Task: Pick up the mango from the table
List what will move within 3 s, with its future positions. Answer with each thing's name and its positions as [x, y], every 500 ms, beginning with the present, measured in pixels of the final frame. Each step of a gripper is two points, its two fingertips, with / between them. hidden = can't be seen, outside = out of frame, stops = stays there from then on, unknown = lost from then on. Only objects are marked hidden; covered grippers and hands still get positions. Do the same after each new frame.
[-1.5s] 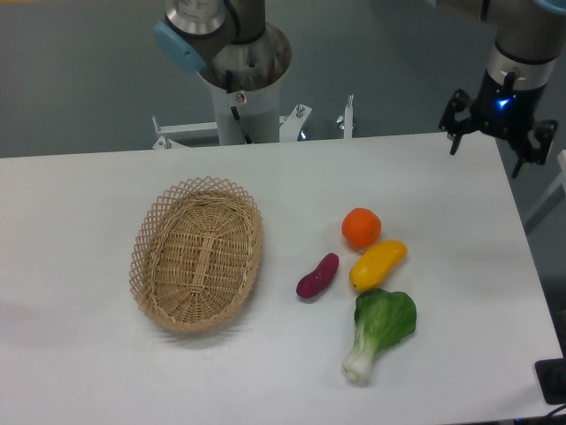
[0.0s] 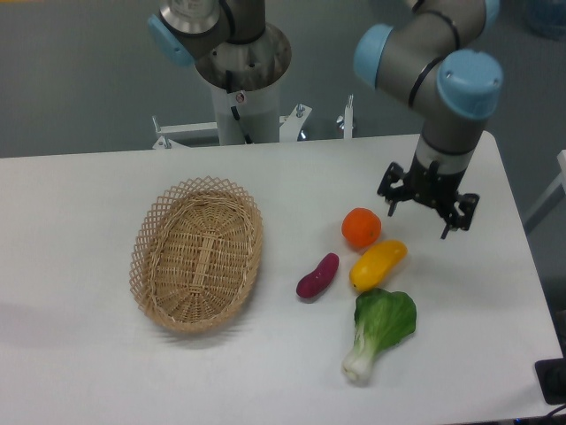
yellow mango: [378, 265] [378, 265] [378, 265] [375, 265] [379, 264] [393, 262] [399, 262]
gripper: [440, 235]/[392, 214] [414, 265]/[369, 245] [401, 277]/[359, 257] [395, 277]/[354, 256] [384, 274]/[367, 265] [406, 268]/[387, 260] [410, 268]/[387, 262]

